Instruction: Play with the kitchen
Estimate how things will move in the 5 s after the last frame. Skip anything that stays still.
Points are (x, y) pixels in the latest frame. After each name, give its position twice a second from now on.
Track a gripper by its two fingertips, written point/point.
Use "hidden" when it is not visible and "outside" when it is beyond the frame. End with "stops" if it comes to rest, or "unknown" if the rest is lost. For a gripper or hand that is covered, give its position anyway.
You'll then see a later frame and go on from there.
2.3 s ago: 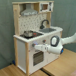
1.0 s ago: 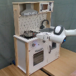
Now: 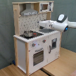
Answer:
gripper: (38, 22)/(41, 21) (40, 15)/(44, 15) (42, 12)/(46, 11) (43, 11)/(48, 10) (43, 10)/(48, 9) (43, 10)/(47, 10) (41, 10)/(45, 10) (39, 10)/(44, 9) (41, 9)/(41, 9) (43, 9)/(43, 9) (44, 9)/(44, 9)

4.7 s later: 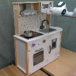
white toy microwave door: (47, 7) (47, 7) (48, 7) (49, 7) stops
gripper: (43, 9)/(43, 9) (45, 10)/(45, 10) (46, 10)/(46, 10) (48, 10)/(48, 10) (46, 9)/(49, 10) (47, 8)/(50, 8) (49, 3)/(53, 3) (49, 1)/(53, 2) (48, 0)/(53, 1) outside/(52, 1) outside/(52, 1)

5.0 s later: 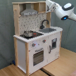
gripper: outside/(52, 1) outside/(52, 1) outside/(53, 2) outside/(53, 4) (49, 1)/(52, 6) (48, 2)/(50, 8) (47, 2)/(48, 9) (46, 3)/(46, 9) (44, 4)/(44, 10) (43, 4)/(42, 11) (43, 5)/(42, 11)

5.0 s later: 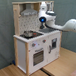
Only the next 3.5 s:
white toy microwave door: (49, 7) (49, 7) (50, 7) (52, 7) (53, 7) (55, 7) (56, 7) (57, 7)
gripper: (43, 5)/(42, 11) (43, 8)/(43, 8) (47, 8)/(47, 8) (50, 8)/(50, 8) (53, 8)/(53, 8) (55, 9)/(55, 9) (58, 8)/(58, 8) (58, 6)/(57, 10)

